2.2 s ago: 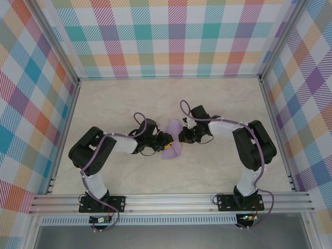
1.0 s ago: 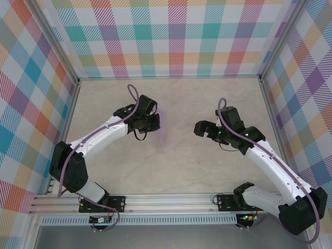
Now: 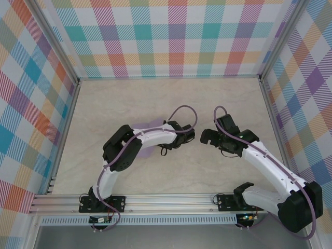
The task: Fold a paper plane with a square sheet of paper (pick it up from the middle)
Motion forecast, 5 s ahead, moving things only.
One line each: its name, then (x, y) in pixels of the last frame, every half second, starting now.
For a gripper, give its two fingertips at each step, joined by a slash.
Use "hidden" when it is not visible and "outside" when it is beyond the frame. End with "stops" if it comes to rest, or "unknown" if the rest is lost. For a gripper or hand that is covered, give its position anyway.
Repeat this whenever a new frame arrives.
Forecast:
purple sheet of paper: (148, 137) (158, 140) (162, 142) (166, 144) (170, 145) (173, 144) (176, 144) (178, 144) (178, 146) (174, 148) (172, 149)
robot's left gripper: (156, 139)/(156, 139) (167, 145)/(169, 146) (170, 148)/(177, 149) (176, 149)/(182, 149) (177, 150)/(179, 150) (178, 146)/(181, 146) (162, 130)/(172, 127) (144, 143)/(157, 137) (134, 149)/(150, 141) (133, 149)/(149, 140) (149, 144)/(159, 138)
robot's right gripper: (205, 138)/(223, 144) (211, 137)/(229, 145) (203, 137)/(220, 144) (193, 138)/(203, 143) (187, 144)/(187, 144) (185, 147)/(186, 147) (187, 143)/(188, 143) (178, 132)/(184, 133) (169, 145)/(174, 146) (167, 149)/(172, 148) (166, 144)/(175, 143)

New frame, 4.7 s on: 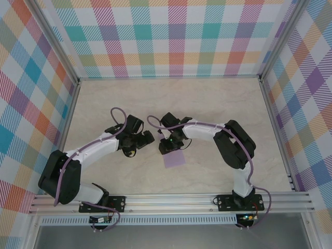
robot's left gripper: (135, 149)/(150, 140) (163, 144)/(168, 141) (169, 145)/(170, 145) (167, 148)/(167, 147) (167, 148)/(167, 148) (167, 148)/(167, 148) (167, 148)/(167, 148) (167, 148)/(167, 148) (167, 147)/(167, 147) (164, 143)/(167, 142) (164, 147)/(165, 147)
robot's right gripper: (163, 152)/(168, 150) (177, 146)/(187, 148) (179, 152)/(189, 156) (180, 155)/(188, 158) (180, 159)/(186, 161) (179, 161)/(183, 162) (176, 159)/(181, 161) (174, 155)/(178, 157) (179, 159)/(181, 160) (181, 160)/(181, 160) (178, 157)/(178, 157)

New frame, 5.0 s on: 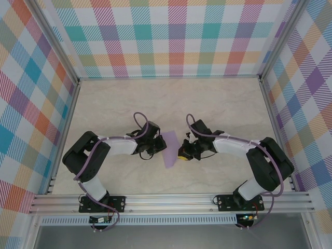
robot's left gripper: (164, 147)/(165, 147) (165, 147)/(165, 146) (164, 144)/(164, 143) (164, 145)/(164, 145) (164, 145)/(164, 145) (164, 145)/(164, 145) (164, 145)/(164, 145) (164, 145)/(164, 145) (157, 141)/(158, 140) (159, 144)/(159, 144) (162, 147)/(162, 147)
robot's right gripper: (178, 157)/(178, 157) (170, 152)/(170, 152) (168, 153)/(168, 154) (167, 153)/(167, 153) (166, 154)/(167, 154) (166, 154)/(167, 154) (166, 154)/(167, 154) (166, 154)/(166, 154) (163, 152)/(167, 154) (164, 152)/(167, 154) (167, 154)/(167, 154)

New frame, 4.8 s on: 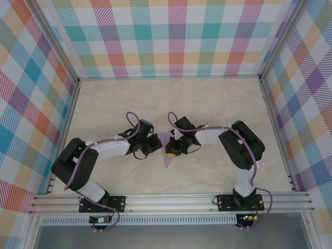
robot's right gripper: (166, 153)/(167, 154) (167, 154)/(167, 154) (167, 154)/(167, 154) (167, 154)/(167, 154) (167, 154)/(167, 154) (168, 149)/(168, 149) (174, 150)/(174, 150) (174, 144)/(174, 144) (177, 145)/(177, 145) (169, 157)/(169, 157) (167, 162)/(167, 162)

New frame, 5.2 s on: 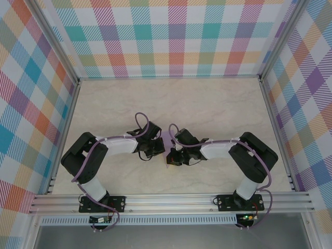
robot's left gripper: (162, 152)/(162, 152) (162, 152)/(162, 152) (162, 151)/(162, 151) (162, 149)/(162, 149) (164, 157)/(164, 157) (166, 163)/(166, 163) (166, 163)/(166, 163) (166, 163)/(166, 163) (166, 163)/(166, 163) (166, 163)/(166, 163) (170, 158)/(170, 158)
robot's right gripper: (167, 163)/(167, 163) (166, 165)/(166, 165) (169, 152)/(169, 152) (169, 155)/(169, 155) (169, 155)/(169, 155) (169, 154)/(169, 154) (168, 154)/(168, 154) (172, 156)/(172, 156) (182, 144)/(182, 144) (171, 152)/(171, 152) (172, 153)/(172, 153)

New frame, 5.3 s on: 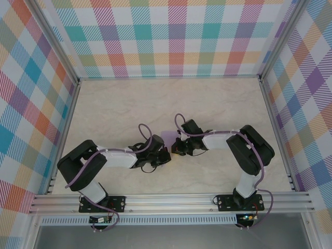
purple sheet of paper: (170, 146) (170, 146) (170, 146) (171, 145) (171, 145) (171, 145) (171, 145) (171, 145) (170, 145) (177, 137) (182, 132)
robot's left gripper: (169, 159)/(169, 159) (162, 164)/(162, 164) (158, 167)/(158, 167) (167, 150)/(167, 150) (164, 152)/(164, 152) (162, 153)/(162, 153) (162, 153)/(162, 153) (162, 153)/(162, 153) (154, 152)/(159, 150) (153, 144)/(165, 142) (152, 141)/(166, 139)
robot's right gripper: (172, 153)/(172, 153) (171, 153)/(171, 153) (171, 153)/(171, 153) (172, 141)/(177, 143) (178, 143)/(184, 146) (176, 146)/(181, 149) (175, 147)/(179, 150) (171, 147)/(174, 148) (173, 148)/(173, 148) (180, 140)/(180, 140) (183, 132)/(183, 132)

